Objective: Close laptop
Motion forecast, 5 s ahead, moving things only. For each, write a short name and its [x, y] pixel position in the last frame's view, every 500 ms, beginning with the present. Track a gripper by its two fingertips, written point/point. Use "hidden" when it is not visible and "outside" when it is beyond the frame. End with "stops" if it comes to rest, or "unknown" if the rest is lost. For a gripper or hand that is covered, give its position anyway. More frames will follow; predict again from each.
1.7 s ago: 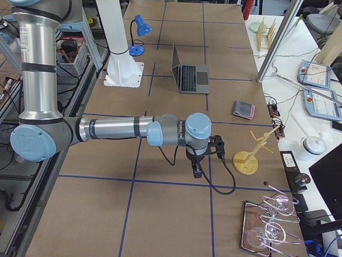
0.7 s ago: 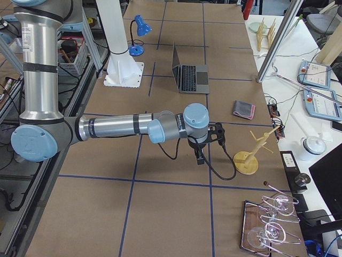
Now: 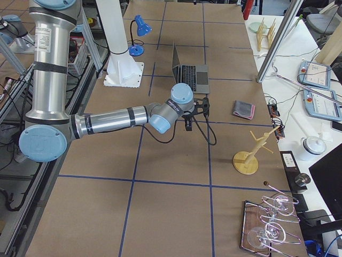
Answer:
robot's left gripper: [198, 2]/[195, 6] [191, 19]/[188, 22] [181, 33]/[177, 34] [174, 44]/[170, 44] [168, 52]/[168, 52] [168, 52]/[168, 52] [169, 51]/[169, 51] [173, 50]/[173, 50] [181, 48]/[181, 48] [188, 49]/[188, 49] [193, 53]/[193, 53]
robot's right gripper: [190, 111]/[190, 127] [177, 93]/[178, 107] [166, 84]/[166, 97] [158, 81]/[158, 87] [159, 76]/[159, 76] [162, 71]/[162, 71] [169, 71]/[169, 71] [174, 71]/[174, 71] [177, 71]/[177, 71] [182, 72]/[182, 72] [193, 76]/[193, 76]

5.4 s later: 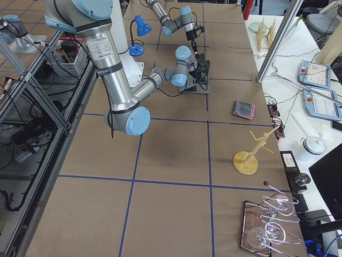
robot's left gripper: [197, 58]/[197, 58] [200, 64]/[200, 64] [200, 61]/[200, 62] [202, 39]/[202, 44] [203, 17]/[200, 23] outside/[195, 5] outside stops
robot's right gripper: [201, 80]/[201, 80] [203, 87]/[203, 87] [202, 85]/[201, 89] [207, 87]/[206, 98] [208, 109]/[210, 122] [200, 139]/[205, 154] [187, 160]/[193, 178] stops

